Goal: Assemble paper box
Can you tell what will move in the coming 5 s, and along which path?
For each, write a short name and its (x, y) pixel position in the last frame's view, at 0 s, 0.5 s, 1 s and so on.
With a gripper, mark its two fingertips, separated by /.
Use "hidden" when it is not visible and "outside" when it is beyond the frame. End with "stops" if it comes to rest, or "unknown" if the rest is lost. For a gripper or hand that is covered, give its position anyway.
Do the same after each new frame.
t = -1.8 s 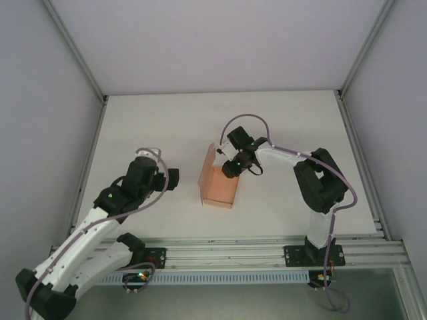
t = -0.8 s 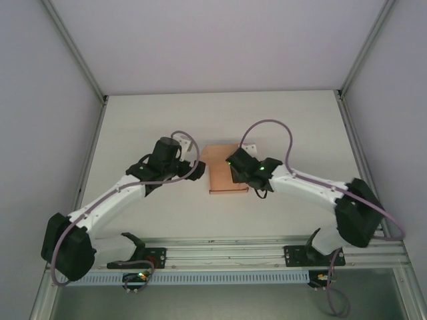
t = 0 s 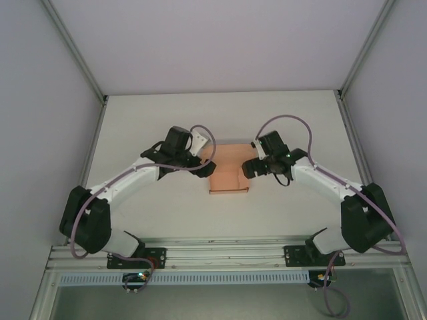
salmon paper box: (228, 166) (226, 169) (228, 166) (224, 160) (227, 151) (228, 146) (230, 149) (235, 161) (234, 163) (232, 162) (229, 160)
robot's left gripper: (195, 150)/(213, 163) (178, 163)/(199, 172) (174, 164)/(195, 173) (166, 164)/(188, 167) (198, 148)/(216, 157) (198, 143)/(218, 153) (181, 156)/(205, 162) (159, 170)/(184, 171) (161, 170)/(186, 171) (176, 157)/(199, 161) (201, 145)/(209, 150)
robot's right gripper: (246, 167)/(265, 160) (241, 175)/(255, 174) (245, 178)/(245, 178) (240, 172)/(240, 172) (219, 162)/(220, 161) (222, 159)/(222, 159) (241, 157)/(242, 156) (254, 174)/(254, 173) (242, 175)/(253, 174) (242, 159)/(266, 151) (244, 147)/(253, 139)

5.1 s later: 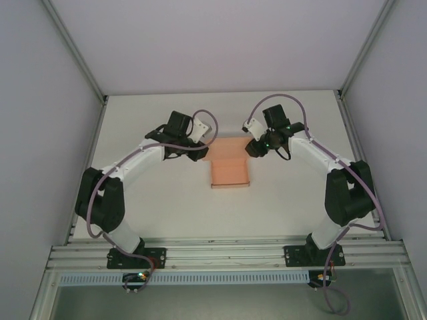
salmon paper box: (229, 160) (230, 152) (226, 149) (226, 155) (227, 163) (222, 174) (219, 175) (220, 178) stops
robot's left gripper: (204, 146)/(207, 148) (208, 142)/(208, 142) (209, 137)/(209, 137) (210, 145)/(211, 145) (209, 159)/(215, 160) (192, 155)/(216, 158) (186, 161)/(207, 157) (202, 167)/(212, 165) (207, 167)/(211, 166) (205, 167)/(208, 166) (202, 167)/(207, 165)
robot's right gripper: (247, 147)/(251, 143) (249, 141)/(249, 141) (243, 138)/(243, 138) (241, 147)/(241, 147) (243, 157)/(243, 157) (240, 165)/(241, 164) (236, 176)/(239, 175) (237, 181)/(253, 178) (245, 180)/(266, 179) (229, 176)/(247, 180) (222, 172)/(229, 175)

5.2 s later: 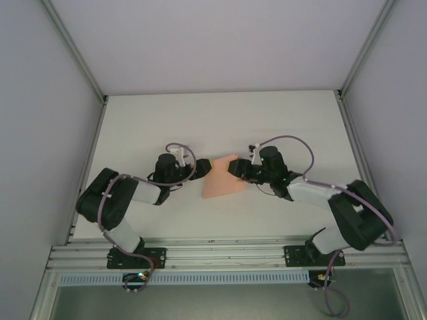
salmon paper box: (223, 177) (252, 165) (249, 169) (249, 169) (244, 168) (235, 175) (233, 180) stops
robot's left gripper: (199, 164)/(212, 161) (217, 154)/(234, 172) (230, 162)/(240, 186) (234, 163)/(240, 177) (231, 166)/(234, 176) (221, 174)/(223, 183) (222, 176)/(224, 186) stops
robot's right gripper: (226, 166)/(233, 169) (257, 156)/(262, 162) (256, 159)/(260, 167) (255, 159)/(258, 169) (258, 146)/(272, 158) (247, 157)/(260, 148) (248, 166)/(256, 160) (250, 166)/(255, 162) (252, 168)/(253, 167) (248, 169)/(248, 169) (249, 168)/(249, 168)

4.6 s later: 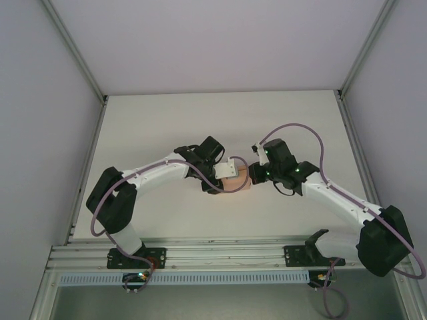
salmon paper box: (232, 180) (231, 180) (231, 181) (231, 181) (230, 180) (229, 180) (229, 181) (231, 181) (230, 183) (233, 186) (235, 189)
robot's left gripper: (221, 177)/(223, 187) (220, 174)/(223, 188) (218, 161)/(227, 184) (200, 166)/(213, 175) (210, 173)/(213, 174) (210, 170)/(210, 170) (212, 169)/(212, 169) (212, 173)/(212, 173) (212, 174)/(212, 174) (214, 175)/(214, 175) (207, 178)/(217, 181)
robot's right gripper: (248, 169)/(248, 169) (249, 168)/(249, 168) (248, 169)/(248, 169) (248, 169)/(248, 169) (249, 170)/(249, 170) (248, 175)/(248, 175) (248, 174)/(248, 174) (249, 176)/(249, 176) (244, 178)/(254, 176) (245, 166)/(259, 165) (244, 174)/(256, 175)

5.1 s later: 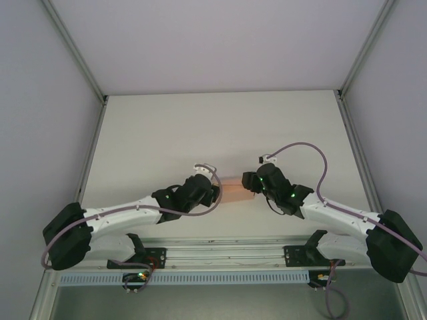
robot's left gripper: (205, 179)/(218, 185) (208, 177)/(229, 189) (208, 183)/(223, 189) (221, 183)/(226, 186) (220, 180)/(227, 184) (205, 182)/(219, 189) (214, 184)/(221, 188) (209, 177)/(226, 185) (200, 166)/(221, 175) (166, 171)/(189, 171) (159, 174)/(183, 173)
robot's right gripper: (244, 174)/(256, 175) (244, 175)/(255, 175) (244, 175)/(253, 176) (248, 173)/(252, 172) (248, 170)/(251, 170) (247, 172)/(250, 172) (249, 172)/(251, 171) (247, 172)/(255, 171) (233, 173)/(251, 159) (232, 196)/(232, 172) (236, 196)/(235, 176)

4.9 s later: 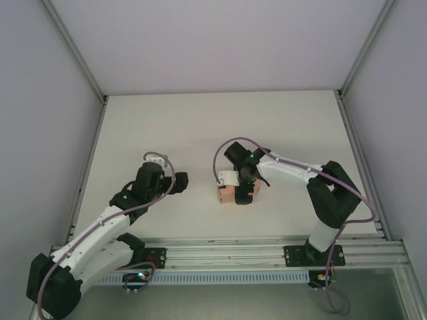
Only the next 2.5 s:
salmon paper box: (238, 190) (240, 178) (237, 164) (235, 159) stops
robot's left gripper: (160, 173)/(183, 172) (158, 174)/(181, 173) (157, 174)/(180, 172) (156, 175)/(179, 173) (147, 167)/(172, 165) (118, 158)/(142, 152)
robot's right gripper: (237, 198)/(236, 177) (235, 183)/(235, 174) (232, 161)/(234, 152) (232, 168)/(234, 148) (238, 175)/(245, 151) (282, 156)/(304, 150)

